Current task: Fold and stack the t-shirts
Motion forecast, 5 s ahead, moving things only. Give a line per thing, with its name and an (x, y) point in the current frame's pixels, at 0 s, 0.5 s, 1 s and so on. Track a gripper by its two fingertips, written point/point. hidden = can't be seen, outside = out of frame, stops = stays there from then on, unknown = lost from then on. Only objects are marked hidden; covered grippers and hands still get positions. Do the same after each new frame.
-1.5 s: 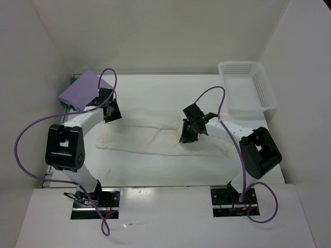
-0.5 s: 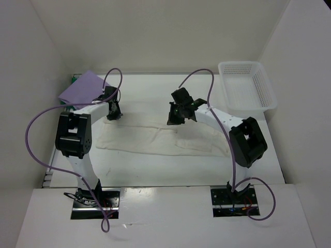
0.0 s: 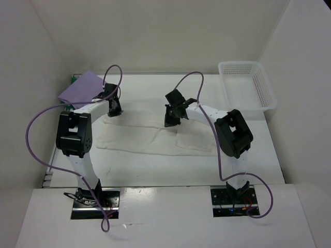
robot's left gripper: (118, 115)/(118, 115) (117, 121)/(117, 121) (111, 126)/(112, 126) (114, 121)/(115, 121) (122, 117)/(123, 117) (115, 131)/(116, 131) (109, 128)/(110, 127) (118, 126)/(119, 126) (106, 125)/(107, 125) (102, 120)/(103, 119) (117, 127)/(118, 127)
robot's right gripper: (165, 126)/(165, 126) (163, 121)/(163, 121) (162, 121)/(162, 121) (159, 122)/(159, 122) (158, 132)/(158, 132) (160, 129)/(160, 129) (177, 134)/(177, 134) (185, 123)/(185, 123) (205, 124)/(205, 124) (206, 120)/(206, 120) (204, 122)/(204, 122)

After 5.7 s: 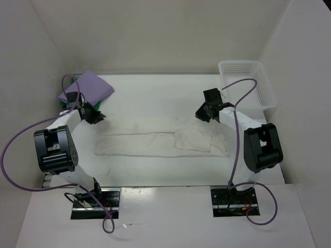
white t-shirt: (162, 136) (161, 136) (148, 121) (141, 111) (142, 109) (143, 109) (157, 119) (165, 124) stops
robot's left gripper: (104, 118)/(105, 117) (119, 103)/(119, 103) (118, 111)/(118, 111) (120, 109)/(120, 109) (118, 113)/(118, 113) (115, 114)/(116, 114) (126, 119)/(130, 117) (143, 107)/(151, 105) (150, 92)/(157, 90) (153, 89)/(153, 89) (136, 90)/(142, 86)
robot's right gripper: (197, 116)/(197, 116) (181, 129)/(181, 129) (152, 93)/(155, 94) (137, 110)/(144, 112) (128, 142)/(135, 144) (122, 139)/(122, 139) (161, 151)/(161, 151) (185, 150)/(187, 151) (185, 151)/(186, 152) (184, 153)/(186, 154) (183, 153)/(187, 155)

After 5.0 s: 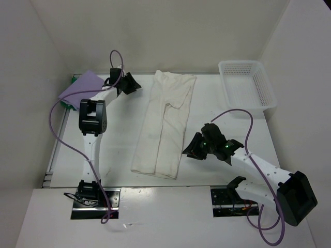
white t-shirt: (165, 124) (165, 124) (163, 124) (163, 124) (162, 124) (162, 124) (162, 124) (164, 127) (165, 116) (165, 113) (166, 110)
robot's left gripper: (137, 90)/(141, 87) (152, 89)/(157, 88) (152, 90)/(152, 90) (128, 103)/(135, 99) (128, 150)/(135, 146) (131, 168)/(136, 164) (135, 169)/(135, 169) (139, 164)/(139, 164) (146, 123)/(146, 123) (147, 114)/(147, 114) (144, 106)/(150, 103)
robot's right gripper: (183, 152)/(187, 155) (183, 153)/(187, 155) (183, 153)/(187, 156) (179, 160)/(184, 163) (179, 169)/(184, 173) (174, 173)/(179, 176) (174, 173)/(174, 173) (178, 173)/(178, 173) (186, 133)/(186, 133) (185, 119)/(185, 119) (184, 114)/(185, 114)

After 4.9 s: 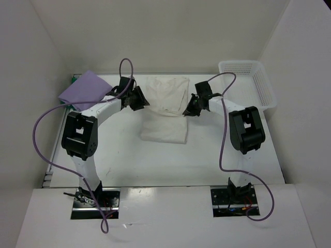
white t-shirt: (165, 110) (166, 108) (167, 106) (168, 105) (168, 105) (168, 106) (167, 115) (167, 126) (166, 119) (169, 115) (169, 114)
robot's left gripper: (144, 107)/(149, 105) (150, 119)/(154, 116) (150, 140)/(154, 138) (140, 136)/(147, 132) (144, 136)/(151, 132) (148, 134)/(149, 133) (148, 138)/(148, 138) (141, 151)/(141, 151) (144, 109)/(144, 109) (147, 98)/(151, 95) (152, 100)/(157, 97)
robot's right gripper: (184, 114)/(184, 114) (183, 107)/(183, 107) (167, 113)/(167, 113) (171, 109)/(174, 111) (184, 130)/(189, 133) (186, 132)/(190, 135) (188, 138)/(188, 138) (191, 148)/(191, 148) (189, 109)/(189, 109) (191, 102)/(191, 102) (186, 96)/(186, 96)

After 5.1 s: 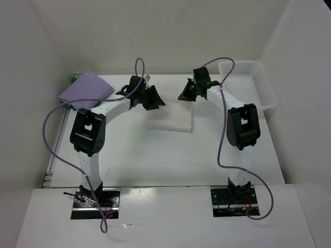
white t-shirt: (169, 114) (168, 113) (167, 113) (167, 113) (167, 113) (167, 113) (169, 113) (159, 110) (114, 98) (90, 94) (89, 96)
robot's left gripper: (159, 107)/(164, 104) (156, 123)/(161, 121) (143, 110)/(151, 106) (157, 97)/(157, 97) (145, 102)/(146, 101) (132, 98)/(142, 92) (144, 115)/(153, 111) (163, 108)/(163, 108) (114, 63)/(114, 63) (77, 109)/(84, 98) (71, 117)/(78, 103)
robot's right gripper: (179, 98)/(179, 98) (165, 99)/(165, 99) (164, 94)/(164, 94) (174, 109)/(174, 109) (182, 122)/(182, 122) (181, 110)/(184, 113) (185, 98)/(190, 102) (187, 107)/(192, 112) (187, 112)/(192, 117) (185, 115)/(191, 119) (184, 118)/(195, 125)

